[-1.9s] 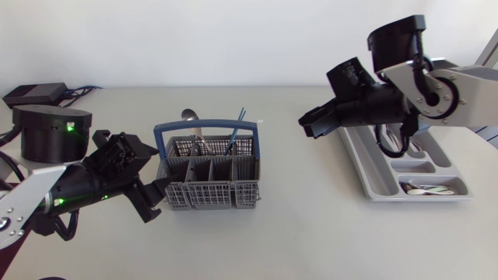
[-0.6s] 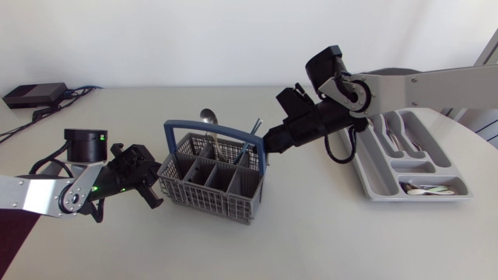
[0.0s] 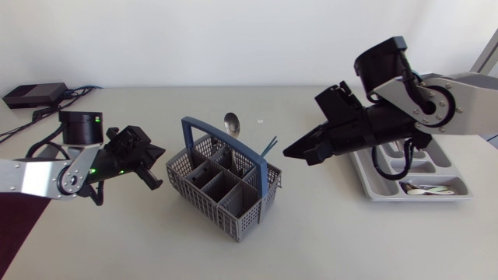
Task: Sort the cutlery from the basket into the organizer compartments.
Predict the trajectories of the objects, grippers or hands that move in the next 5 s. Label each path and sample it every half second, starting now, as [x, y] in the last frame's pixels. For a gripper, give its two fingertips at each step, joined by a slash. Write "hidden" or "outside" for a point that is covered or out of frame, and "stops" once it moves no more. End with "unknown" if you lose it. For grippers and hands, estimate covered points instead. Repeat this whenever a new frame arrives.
gray cutlery basket with blue handle: [224, 183] [229, 186] [231, 187] [232, 185] [238, 179] [233, 176] [232, 176] [232, 176] [232, 175] [234, 172] [244, 173]
blue chopstick: [258, 159] [264, 159] [267, 159] [268, 160] [266, 174] [258, 184] [256, 185] [256, 185] [255, 185] [249, 184] [240, 189]
blue chopstick: [259, 162] [265, 162] [268, 162] [269, 163] [266, 177] [258, 186] [256, 187] [256, 187] [255, 187] [247, 187] [238, 191]
metal spoon: [233, 144] [236, 146] [237, 147] [239, 146] [257, 150] [265, 154] [265, 155] [265, 155] [265, 154] [268, 157] [275, 174]
metal table knife: [218, 154] [221, 156] [223, 157] [226, 155] [239, 152] [245, 151] [246, 151] [246, 151] [246, 150] [251, 149] [262, 155]
robot's left gripper: [166, 156]/[166, 157] [173, 186]/[173, 186] [167, 194]/[167, 194] [186, 202]/[186, 202] [199, 172]/[199, 172] [198, 157]/[198, 157] [181, 192]/[181, 192] [193, 239]/[193, 239] [205, 233]/[205, 233] [195, 204]/[195, 204] [197, 178]/[197, 178]
robot's right gripper: [285, 156]/[285, 156] [290, 169]/[290, 169] [292, 165]/[292, 165] [283, 169]/[283, 169] [281, 189]/[281, 189] [278, 201]/[278, 201] [297, 154]/[297, 154] [287, 136]/[287, 136] [265, 133]/[265, 133] [266, 141]/[266, 141] [290, 167]/[290, 167]

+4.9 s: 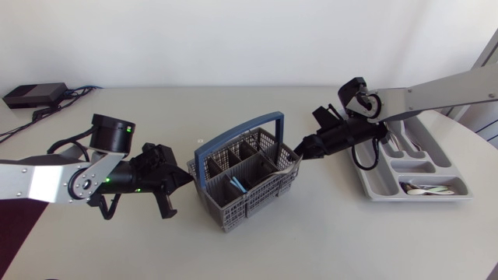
gray cutlery basket with blue handle: [245, 173] [242, 170] [239, 167] stops
blue chopstick: [242, 191] [231, 183] [220, 176] [209, 168] [209, 168] [209, 168] [209, 169] stops
blue chopstick: [240, 192] [229, 185] [218, 177] [207, 170] stops
metal spoon: [276, 173] [269, 174] [262, 174] [254, 175] stops
robot's left gripper: [195, 184]/[195, 184] [200, 160]/[200, 160] [195, 153]/[195, 153] [167, 155]/[170, 160] [186, 169]/[190, 182] [200, 172]/[205, 185] [213, 169]/[216, 179] [217, 170]/[218, 174] [220, 164]/[220, 166] [207, 174]/[208, 178] [209, 176]/[210, 180]
robot's right gripper: [287, 162]/[287, 162] [287, 173]/[287, 173] [283, 168]/[283, 168] [299, 159]/[303, 158] [305, 167]/[316, 162] [302, 174]/[315, 167] [302, 177]/[315, 170] [303, 181]/[315, 173] [304, 183]/[316, 175] [301, 188]/[313, 179] [299, 190]/[311, 180]

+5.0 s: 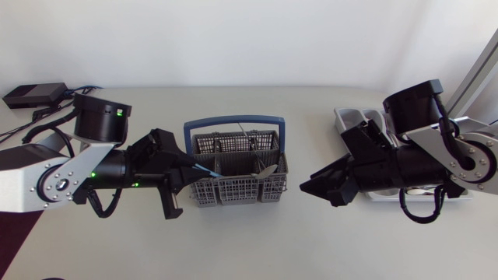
blue chopstick: [211, 172] [216, 170] [220, 165] [218, 148] [217, 131] [220, 118] [230, 116] [233, 121] [231, 121] [228, 120] [224, 120]
blue chopstick: [209, 173] [214, 172] [216, 168] [213, 154] [210, 138] [210, 124] [219, 123] [225, 127] [222, 128] [219, 126] [217, 125]
robot's left gripper: [209, 176]/[210, 180] [217, 177]/[218, 178] [223, 175]/[223, 175] [217, 157]/[217, 157] [208, 124]/[208, 124] [215, 124]/[215, 124] [225, 119]/[225, 120] [232, 124]/[232, 125] [231, 119]/[231, 119] [222, 112]/[223, 112] [215, 109]/[215, 110]
robot's right gripper: [299, 190]/[311, 180] [299, 193]/[311, 183] [300, 192]/[312, 182] [301, 191]/[313, 180] [297, 194]/[309, 178] [261, 175]/[273, 152] [231, 162]/[244, 138] [211, 174]/[222, 150] [210, 152]/[213, 147] [207, 149]/[208, 148] [213, 150]/[213, 149]

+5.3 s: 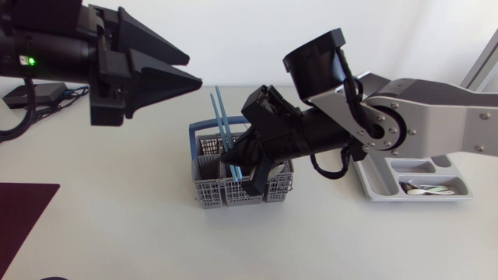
blue chopstick: [229, 132] [296, 70] [366, 98] [377, 138] [372, 157] [370, 168] stops
blue chopstick: [224, 138] [291, 75] [362, 102] [375, 141] [370, 159] [368, 168] stops
metal spoon: [264, 176] [264, 176] [264, 176] [264, 176] [264, 176] [264, 176] [264, 176] [264, 176] hidden hidden [228, 93]
robot's left gripper: [196, 80]/[196, 81] [179, 73]/[179, 74] [208, 117]/[224, 153] [226, 141]/[240, 181] [230, 149]/[243, 190] [244, 155]/[256, 196] [266, 157]/[279, 191] [267, 160]/[281, 191] [266, 160]/[282, 189] [244, 119]/[265, 139] [230, 86]/[251, 107]
robot's right gripper: [221, 160]/[221, 160] [281, 107]/[281, 107] [360, 125]/[361, 124] [373, 163]/[373, 163] [363, 171]/[368, 171] [369, 151]/[390, 148] [367, 158]/[391, 153] [366, 162]/[390, 157] [365, 165]/[390, 160] [362, 160]/[387, 154] [353, 145]/[378, 132]

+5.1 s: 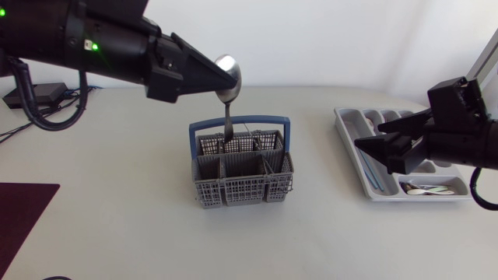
metal spoon: [228, 93] [256, 119] [293, 166] [298, 186] [304, 206] [310, 226] [306, 216] [350, 158] [383, 116] [384, 120] [387, 131]
robot's left gripper: [226, 83]/[247, 105] [270, 110]/[292, 146] [295, 157]/[312, 193] [316, 211]/[316, 211] [317, 225]/[317, 225] [317, 233]/[317, 234] [295, 63]/[306, 70] [233, 90]/[258, 108] [227, 134]/[249, 157] [228, 140]/[249, 162] [229, 142]/[250, 164]
robot's right gripper: [352, 144]/[376, 129] [330, 170]/[348, 140] [305, 221]/[315, 179] [296, 244]/[300, 206] [295, 257]/[295, 235] [296, 251]/[296, 249] [298, 245]/[298, 244] [358, 147]/[358, 147] [385, 128]/[385, 128] [385, 121]/[385, 121] [381, 136]/[382, 136]

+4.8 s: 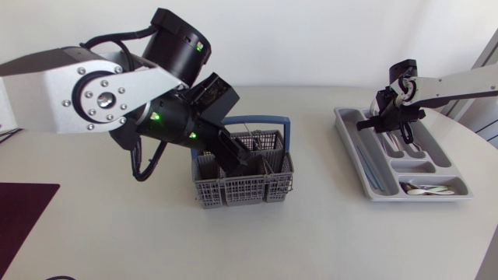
metal spoon: [384, 128] [391, 135] [392, 136] [392, 136] hidden hidden hidden hidden [392, 136] hidden [392, 136]
metal table knife: [261, 153] [261, 153] [260, 153] [259, 152] [258, 151] [257, 151] [256, 149] [255, 148] [264, 148] [283, 117] [383, 77]
robot's left gripper: [228, 141]/[249, 164] [235, 152]/[255, 175] [231, 146]/[252, 165] [224, 140]/[246, 158] [219, 133]/[242, 150] [206, 142]/[227, 163] [201, 153]/[221, 175] stops
robot's right gripper: [380, 133]/[380, 133] [376, 139]/[386, 138] [372, 118]/[393, 115] [313, 140]/[334, 127] [265, 171]/[284, 153] [252, 165]/[271, 150] [254, 156]/[266, 147] [259, 147]/[260, 146] [267, 151]/[267, 151] [278, 110]/[278, 110] [374, 81]/[374, 81]

